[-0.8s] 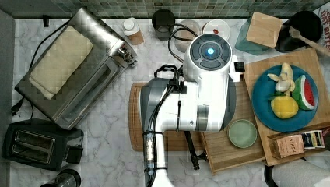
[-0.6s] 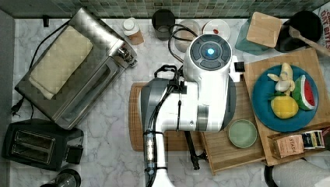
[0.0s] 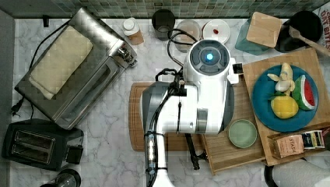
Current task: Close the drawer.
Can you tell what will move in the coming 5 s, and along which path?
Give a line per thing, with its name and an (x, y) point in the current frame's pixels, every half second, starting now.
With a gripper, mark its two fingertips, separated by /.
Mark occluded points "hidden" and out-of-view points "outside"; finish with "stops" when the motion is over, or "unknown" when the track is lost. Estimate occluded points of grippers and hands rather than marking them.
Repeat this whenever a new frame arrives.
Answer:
wooden drawer with black handle: (226, 122) (226, 122) (226, 122) (226, 122) (226, 122) (226, 122) (227, 122) (228, 122) (239, 119) (252, 116) (265, 112)
gripper: (198, 89)/(193, 86) (187, 99)/(182, 98) (176, 112)/(171, 112) (173, 114)/(168, 115) (171, 129)/(167, 130) (166, 134)/(162, 136) (172, 134)/(168, 137) (181, 132)/(178, 134) (187, 130)/(183, 132) (202, 125)/(198, 127) (223, 120)/(219, 122)

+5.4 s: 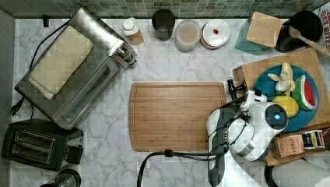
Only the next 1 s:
gripper: (232, 117)/(228, 119) (229, 111)/(226, 113) (230, 108)/(227, 110)

